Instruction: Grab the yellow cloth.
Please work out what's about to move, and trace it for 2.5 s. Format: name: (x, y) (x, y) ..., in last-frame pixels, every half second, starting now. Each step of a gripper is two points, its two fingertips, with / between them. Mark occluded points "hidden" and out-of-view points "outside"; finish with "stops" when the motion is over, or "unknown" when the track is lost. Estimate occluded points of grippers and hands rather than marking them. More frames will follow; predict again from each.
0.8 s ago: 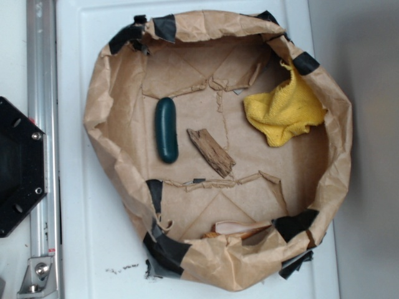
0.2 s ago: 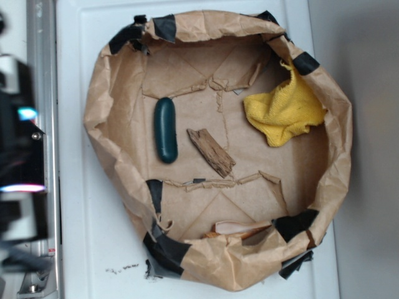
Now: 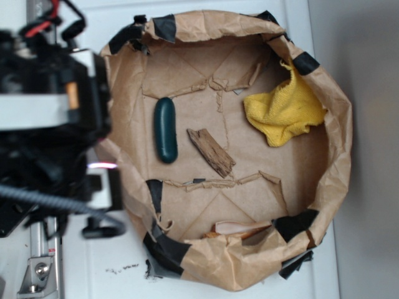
yellow cloth: (286, 111) (286, 111) (286, 111) (286, 111) (286, 104) (286, 103)
black robot gripper: (99, 100)/(101, 166) (194, 97)/(192, 155) (263, 88)/(259, 140) (276, 86)/(260, 125) (267, 100)/(261, 112) (260, 101)/(256, 114)

